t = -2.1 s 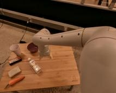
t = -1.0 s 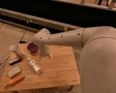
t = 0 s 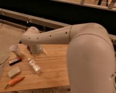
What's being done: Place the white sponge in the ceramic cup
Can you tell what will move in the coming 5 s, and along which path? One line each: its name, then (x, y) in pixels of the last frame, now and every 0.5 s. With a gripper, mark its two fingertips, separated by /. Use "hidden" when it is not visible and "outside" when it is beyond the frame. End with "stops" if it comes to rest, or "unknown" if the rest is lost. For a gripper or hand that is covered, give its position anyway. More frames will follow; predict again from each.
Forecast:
robot's right gripper: (36, 60)/(47, 56) (20, 63)/(30, 55) (14, 67)/(23, 58) (13, 68)/(20, 58) (11, 71)/(14, 60) (10, 73)/(10, 61) (9, 72)/(4, 62) (9, 74)/(2, 66) (13, 75)/(7, 67) (13, 80)/(8, 72) (13, 81)/(7, 73)

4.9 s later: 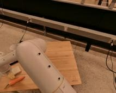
white sponge: (15, 72) (15, 72) (13, 71) (9, 70) (6, 66) (5, 58) (4, 49) (3, 47) (4, 45) (9, 43) (10, 45)
robot's right gripper: (13, 81)/(7, 74) (13, 80)/(7, 73) (13, 79)/(9, 73) (8, 77)/(8, 76) outside outside outside outside (1, 46)/(0, 45) (5, 45)/(5, 44) (6, 46)/(6, 45)

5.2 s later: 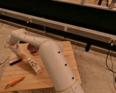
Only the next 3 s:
white sponge: (10, 45) (11, 46) (12, 46) (13, 47) stops
robot's right gripper: (6, 47)/(6, 46) (7, 50)/(6, 44) (8, 53)/(7, 42) (8, 53)/(7, 42) (7, 51)/(6, 39) (13, 48)/(12, 36) (15, 48)/(13, 37)

